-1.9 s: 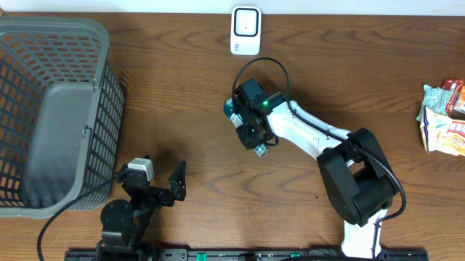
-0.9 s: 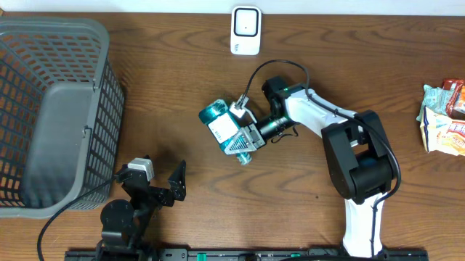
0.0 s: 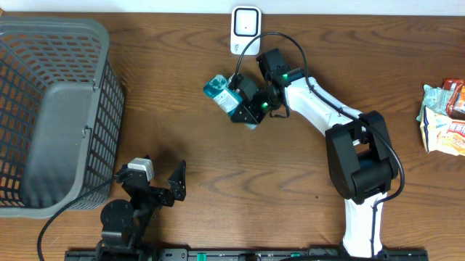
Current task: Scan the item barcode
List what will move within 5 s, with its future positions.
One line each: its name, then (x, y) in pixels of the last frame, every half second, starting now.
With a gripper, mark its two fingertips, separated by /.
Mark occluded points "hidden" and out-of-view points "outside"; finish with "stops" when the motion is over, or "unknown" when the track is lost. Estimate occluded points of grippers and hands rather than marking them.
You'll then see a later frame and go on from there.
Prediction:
teal mouthwash bottle: (227, 99) (240, 52) (240, 15) (256, 19) (314, 27) (392, 63) (423, 90) (423, 80) stops
robot's right gripper: (234, 116)/(238, 111) (252, 61)/(258, 55) (256, 27)/(261, 20) (266, 26)/(270, 20) (332, 31)/(339, 26) (412, 78)/(421, 76) (411, 69)/(449, 75) outside/(448, 2) (397, 27)/(457, 27) (392, 158)/(451, 156) (391, 189)/(449, 187)

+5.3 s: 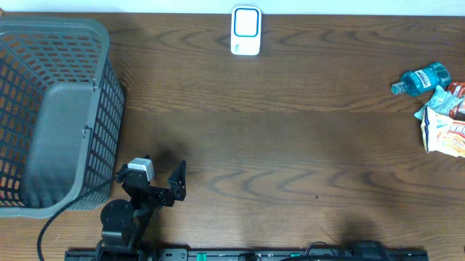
robot's right gripper: (405, 245)/outside outside (418, 248)/outside (376, 177)/(427, 178) (353, 155)/(396, 157) (340, 149)/(379, 151) (339, 147)/(377, 149) (349, 144)/(386, 149) (352, 144)/(386, 151) stops

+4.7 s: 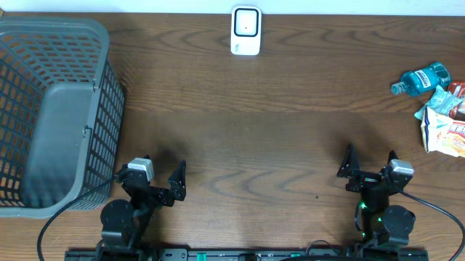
robot's left gripper: (149, 157)/(183, 162) (149, 157)/(183, 162) (149, 157)/(183, 162) (149, 157)/(183, 162) (145, 143)/(181, 152) (143, 145)/(180, 154) (142, 145)/(179, 154) (142, 145)/(179, 154) (142, 145)/(179, 154) (138, 145)/(176, 153) (138, 145)/(176, 153)

